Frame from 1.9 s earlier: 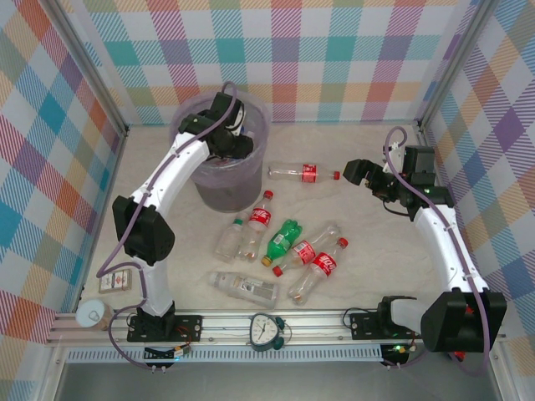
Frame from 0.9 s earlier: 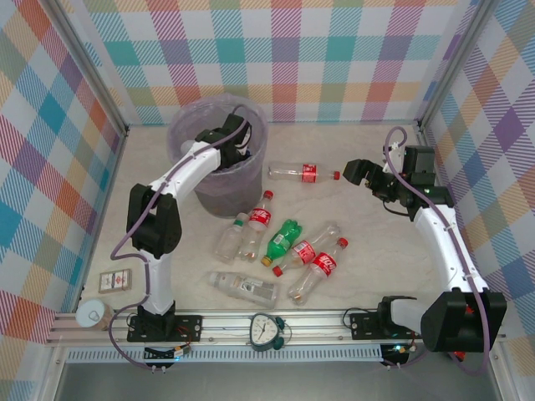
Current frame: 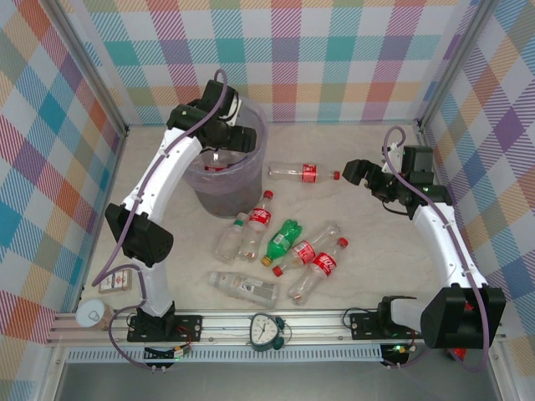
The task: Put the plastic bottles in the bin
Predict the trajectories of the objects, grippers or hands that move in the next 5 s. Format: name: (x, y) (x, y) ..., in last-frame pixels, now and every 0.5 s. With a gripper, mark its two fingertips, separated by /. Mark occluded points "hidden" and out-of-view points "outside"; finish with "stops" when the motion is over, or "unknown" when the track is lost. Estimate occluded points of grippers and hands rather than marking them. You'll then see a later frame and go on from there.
red-label cola bottle: (317, 272) (317, 272) (317, 272) (317, 272) (317, 272) (318, 273) (327, 258) (318, 231) (306, 218) (301, 212) (281, 171)
robot's left gripper: (223, 140)/(249, 143) (196, 132)/(226, 134) (162, 204)/(190, 199) (180, 236)/(203, 228) (196, 255)/(216, 244) (200, 251)/(219, 238) (194, 239)/(215, 227) (217, 223)/(242, 220) (284, 222)/(312, 233) (290, 222)/(305, 228) (278, 193)/(292, 197)
robot's right gripper: (344, 172)/(365, 183) (344, 171)/(364, 183) (349, 179)/(369, 192) (336, 246)/(355, 260) (325, 254)/(344, 269) (321, 255)/(338, 267) (329, 247)/(344, 254) (324, 214)/(338, 218) (302, 199)/(314, 204) (300, 196)/(311, 202) (304, 175)/(325, 180)

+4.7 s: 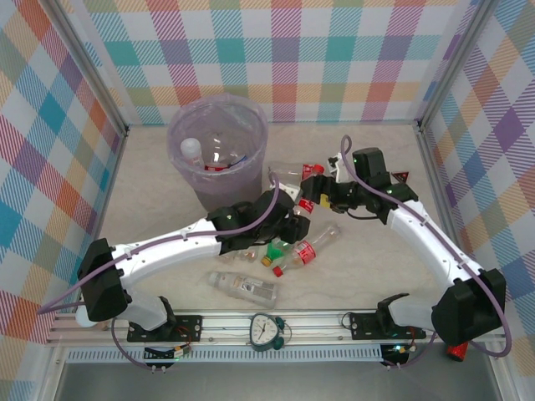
red-label cola bottle: (301, 211) (267, 145) (212, 102) (222, 130) (228, 143) (233, 152) (237, 156) stops
robot's left gripper: (290, 218)/(304, 222) (256, 158)/(270, 160) (207, 119)/(221, 118) (216, 149)/(229, 149) (214, 146)/(239, 148) (212, 142)/(236, 143) (179, 166)/(206, 165) (177, 260)/(196, 241) (202, 287)/(223, 265) (220, 290)/(236, 269) (230, 283)/(240, 267)
robot's right gripper: (297, 193)/(313, 200) (314, 174)/(337, 180) (320, 197)/(344, 202) (320, 200)/(345, 206) (321, 204)/(346, 210) (321, 224)/(345, 232) (318, 223)/(341, 238) (321, 224)/(344, 238) (322, 225)/(346, 238) (323, 223)/(347, 235) (324, 221)/(348, 232)

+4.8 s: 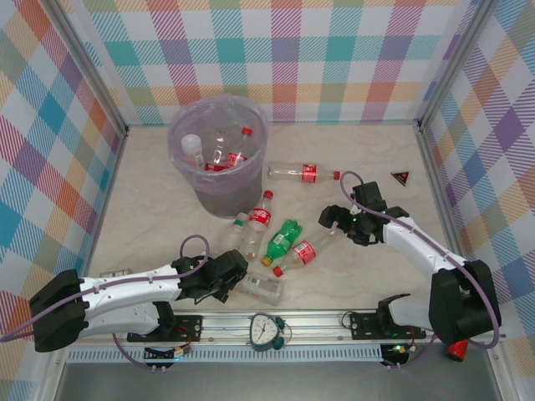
clear bottle with white cap and label: (250, 284) (247, 275) (200, 245) (151, 210) (169, 170) (203, 128) (225, 136) (232, 150) (232, 152) (228, 154) (221, 155)
robot's left gripper: (229, 287)/(242, 267) (227, 279)/(236, 264) (184, 250)/(190, 233) (122, 208)/(130, 191) (128, 180)/(144, 165) (174, 125)/(186, 109) (204, 121)/(221, 112) (221, 140)/(239, 141) (228, 142)/(245, 147) (223, 141)/(251, 148) (222, 135)/(247, 139)

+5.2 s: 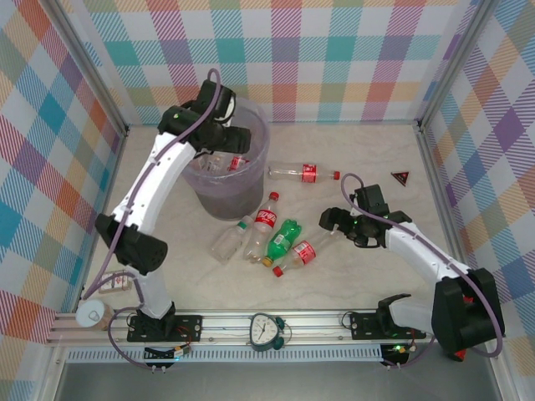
red-label cola bottle: (308, 249) (308, 249) (316, 251) (318, 243) (310, 230) (307, 227) (307, 224) (302, 218) (264, 169) (228, 124) (233, 138)
robot's left gripper: (217, 140)/(243, 143) (171, 169)/(199, 167) (177, 214)/(202, 210) (221, 212)/(247, 213) (283, 217)/(311, 223) (302, 220)/(321, 224) (306, 215)/(321, 218) (301, 211)/(316, 215) (267, 162)/(284, 164) (210, 112)/(229, 108) (226, 120)/(242, 122)
robot's right gripper: (323, 223)/(346, 233) (317, 229)/(339, 241) (324, 230)/(341, 238) (325, 210)/(341, 214) (311, 196)/(324, 200) (310, 193)/(322, 197) (312, 187)/(333, 192) (339, 180)/(362, 187) (354, 189)/(378, 197) (352, 198)/(375, 206) (346, 198)/(367, 207)

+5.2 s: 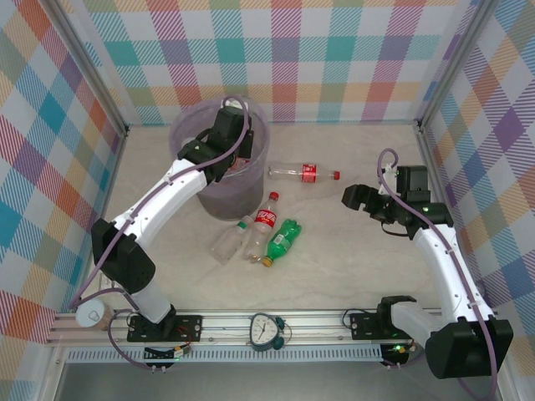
red-label cola bottle: (236, 144) (237, 151) (236, 154) (234, 155) (233, 161) stops
robot's left gripper: (228, 132)/(243, 135) (231, 147)/(249, 148) (224, 145)/(254, 147) (224, 129)/(246, 130) (226, 153)/(242, 152) (222, 145)/(243, 144) (194, 142)/(227, 144) (158, 213)/(188, 211) (196, 238)/(220, 238) (244, 232)/(267, 236) (258, 226)/(281, 229)
robot's right gripper: (345, 197)/(365, 206) (340, 192)/(359, 202) (340, 193)/(359, 203) (339, 195)/(358, 206) (340, 196)/(359, 206) (338, 195)/(359, 206) (318, 206)/(337, 215) (290, 228)/(310, 238) (280, 224)/(301, 234) (281, 228)/(298, 234) (285, 228)/(298, 231)

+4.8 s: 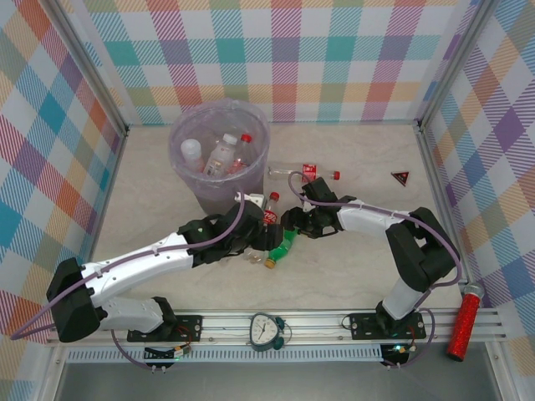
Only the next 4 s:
green bottle with yellow cap: (283, 243) (291, 231) (292, 226) (292, 226) (293, 215) (286, 161) (236, 126) (231, 133) (244, 145)
robot's left gripper: (255, 228)/(278, 232) (265, 227)/(288, 231) (281, 225)/(304, 230) (288, 226)/(304, 230) (285, 222)/(301, 226) (283, 155)/(300, 158) (218, 123)/(235, 122) (229, 136)/(244, 137) (238, 146)/(252, 148)
robot's right gripper: (282, 227)/(296, 232) (294, 215)/(307, 219) (296, 211)/(308, 214) (296, 210)/(311, 215) (318, 200)/(338, 207) (335, 198)/(355, 208) (335, 200)/(354, 209) stops

